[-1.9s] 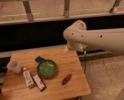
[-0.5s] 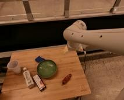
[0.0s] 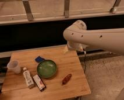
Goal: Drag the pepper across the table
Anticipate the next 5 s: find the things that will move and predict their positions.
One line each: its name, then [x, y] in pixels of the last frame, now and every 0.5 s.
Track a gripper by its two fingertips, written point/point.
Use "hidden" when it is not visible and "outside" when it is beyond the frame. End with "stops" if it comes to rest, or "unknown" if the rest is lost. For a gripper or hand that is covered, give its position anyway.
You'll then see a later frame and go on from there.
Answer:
robot's right gripper: [66, 54]/[81, 50] [67, 53]/[82, 51] [67, 53]/[82, 51] [67, 54]/[82, 52] [66, 61]/[80, 60] [65, 68]/[79, 70] [64, 68]/[78, 71] [64, 70]/[78, 73] [60, 76]/[74, 80] [58, 79]/[71, 82] [61, 76]/[74, 81]

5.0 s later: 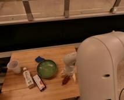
dark red pepper: [67, 79] [67, 79] [67, 80] [67, 80] [66, 78] [65, 73] [63, 68] [61, 65] [59, 62] [58, 60] [57, 58]
robot's right gripper: [61, 76]/[74, 81] [64, 78]/[72, 81] [67, 79]/[69, 80] [68, 78]/[69, 79] [67, 77]/[68, 77] [66, 72]/[66, 73] [63, 67]/[64, 67] [62, 64]/[63, 64] [59, 62]/[60, 62] [58, 60]/[58, 60] [57, 57]/[58, 57]

